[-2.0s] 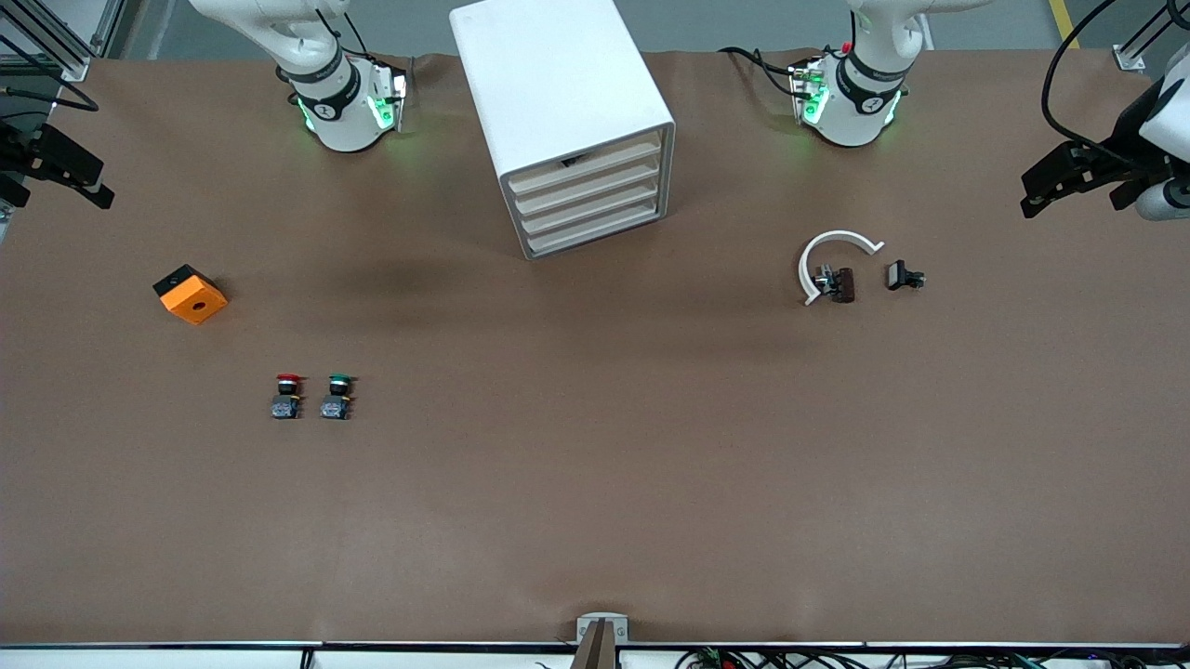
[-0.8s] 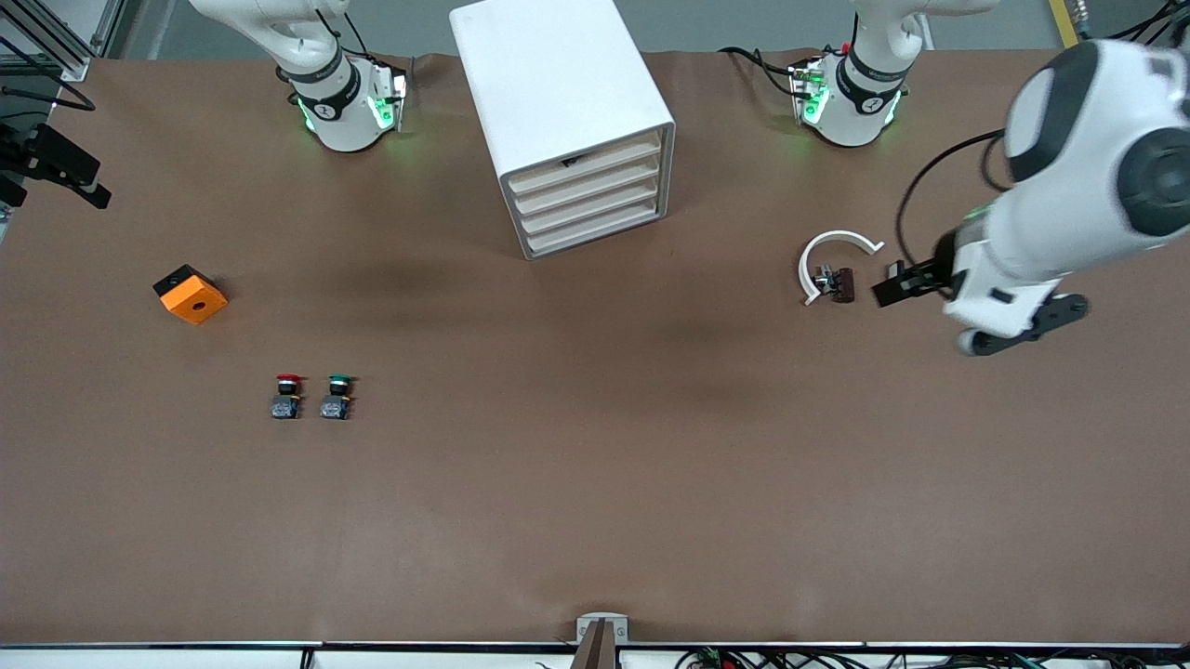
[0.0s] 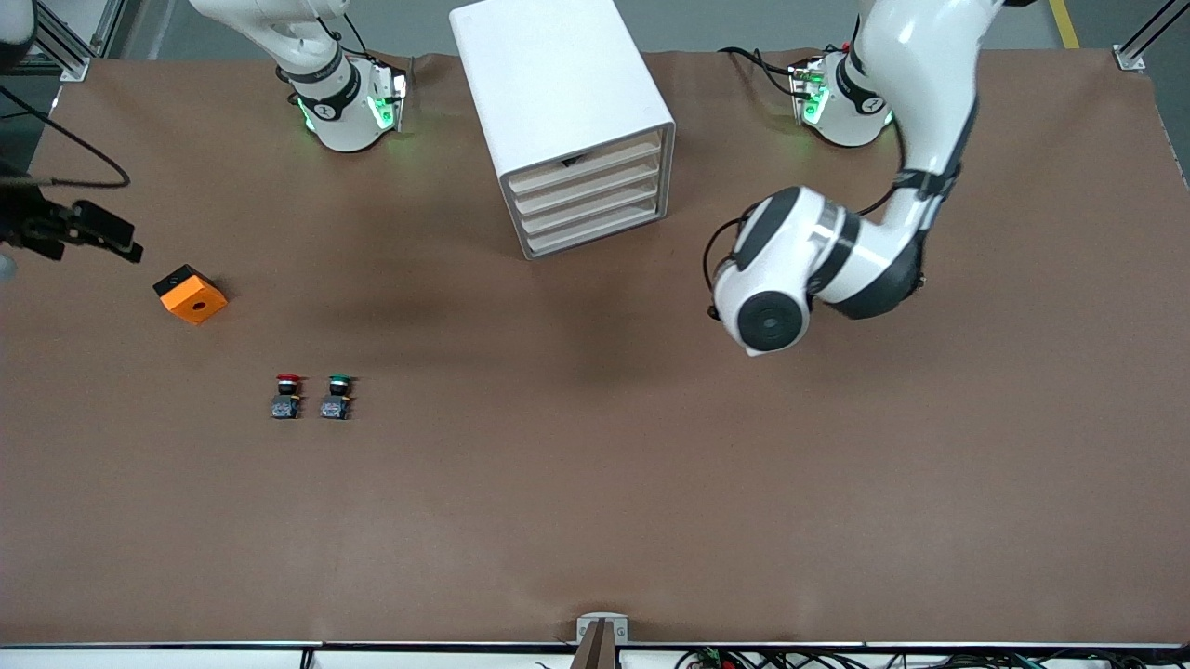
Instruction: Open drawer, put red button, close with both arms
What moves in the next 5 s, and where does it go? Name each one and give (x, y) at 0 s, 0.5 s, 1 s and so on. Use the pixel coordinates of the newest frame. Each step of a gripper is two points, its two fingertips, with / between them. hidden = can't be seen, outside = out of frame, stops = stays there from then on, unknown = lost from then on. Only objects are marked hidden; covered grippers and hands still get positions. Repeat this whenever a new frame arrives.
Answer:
red push button: (286, 396) (286, 396) (286, 396) (286, 396) (286, 396) (286, 396) (286, 396) (286, 396) (286, 396) (305, 385) (337, 359)
robot's left gripper: (718, 285)/(738, 236) (667, 246)/(682, 201) (641, 242)/(648, 201) (617, 240)/(614, 202) (604, 235)/(601, 199) (591, 219)/(588, 182) (589, 211)/(587, 176) (586, 198)/(585, 176) (586, 194)/(586, 184) (586, 190)/(586, 185) (594, 206)/(594, 201)
robot's right gripper: (66, 256)/(139, 259) (99, 318)/(167, 320) (160, 369)/(219, 372) (213, 389)/(264, 395) (238, 396)/(285, 403) (249, 399)/(295, 406) (255, 399)/(300, 406) (268, 399)/(300, 405) (276, 401)/(295, 404) (296, 388)/(316, 396) (326, 362)/(345, 373)

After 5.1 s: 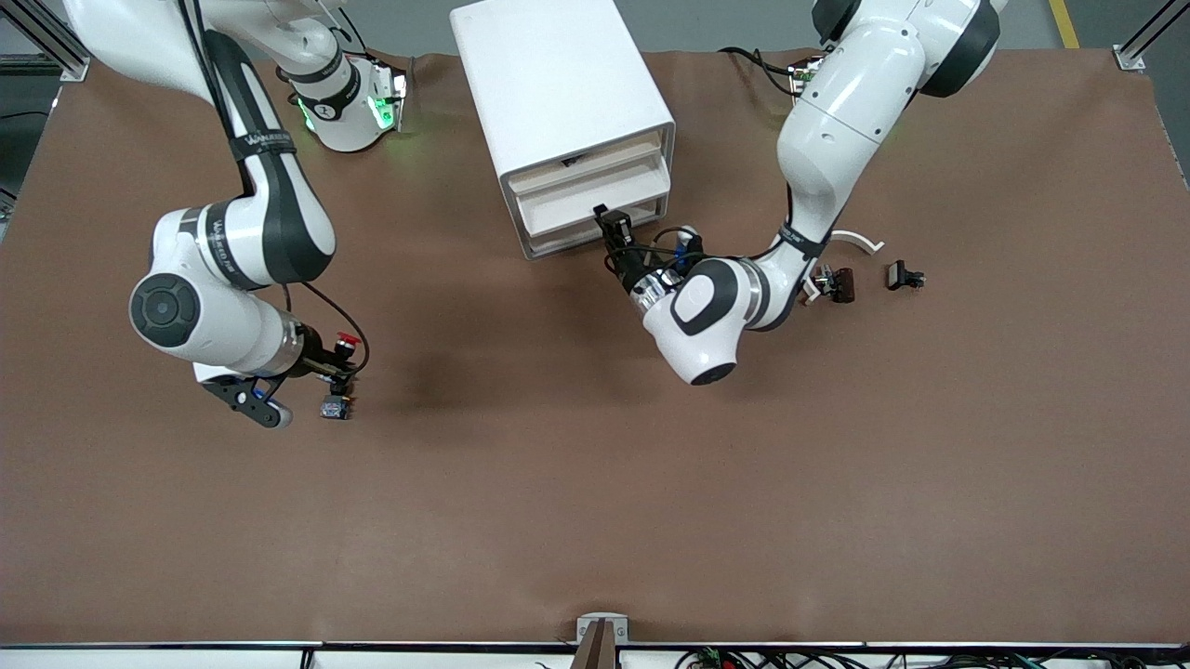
red push button: (342, 355) (403, 333) (486, 289) (523, 259) (558, 229) (581, 213) (584, 221) stops
white cabinet drawer: (580, 164) (589, 189) (593, 202) stops
robot's left gripper: (597, 212)/(596, 207) (607, 236)/(607, 230) (606, 252)/(605, 246) (605, 271)/(602, 251) (625, 306)/(622, 263) (674, 327)/(683, 276) (724, 354)/(746, 299) (734, 376)/(774, 331) (657, 362)/(705, 334) (618, 316)/(665, 298) (605, 273)/(652, 258)
robot's right gripper: (331, 358)/(350, 369) (391, 332)/(409, 347) (475, 289)/(491, 305) (532, 245)/(547, 262) (559, 216)/(574, 233) (569, 203)/(584, 219) (568, 187)/(596, 217) (556, 194)/(593, 232) (415, 276)/(464, 309) (230, 327)/(289, 340) (106, 326)/(171, 335)

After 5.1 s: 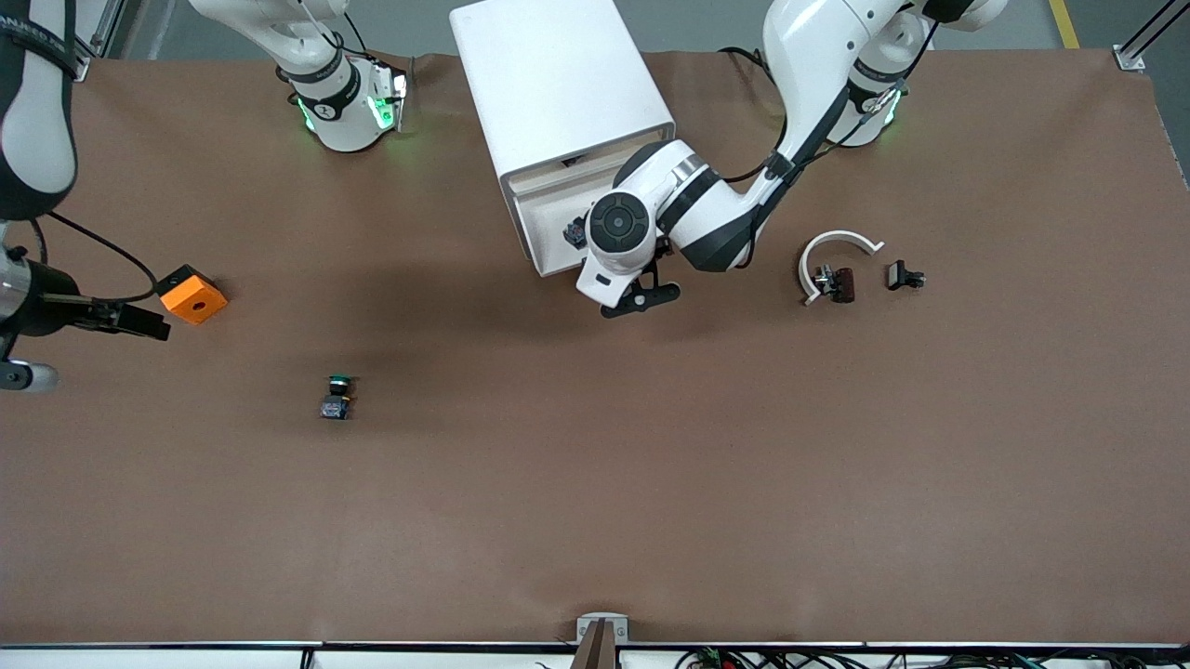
white cabinet drawer: (593, 203) (584, 175) (577, 156) stops
robot's left gripper: (603, 267)/(650, 253) (590, 237)/(637, 224) (582, 215)/(628, 203) (577, 214)/(624, 202) (575, 213)/(621, 201) (573, 217)/(620, 205) (636, 311)/(686, 291) (777, 347)/(831, 313) (926, 326)/(993, 297) (1018, 251)/(1102, 242) (1022, 214)/(1102, 209)
robot's right gripper: (95, 322)/(162, 332) (82, 321)/(150, 331) (47, 274)/(119, 284) (14, 214)/(90, 225) (22, 205)/(96, 215) (24, 200)/(99, 206) (15, 201)/(92, 207) (20, 203)/(97, 208) (18, 200)/(95, 205) (19, 199)/(96, 203) (27, 190)/(103, 194)

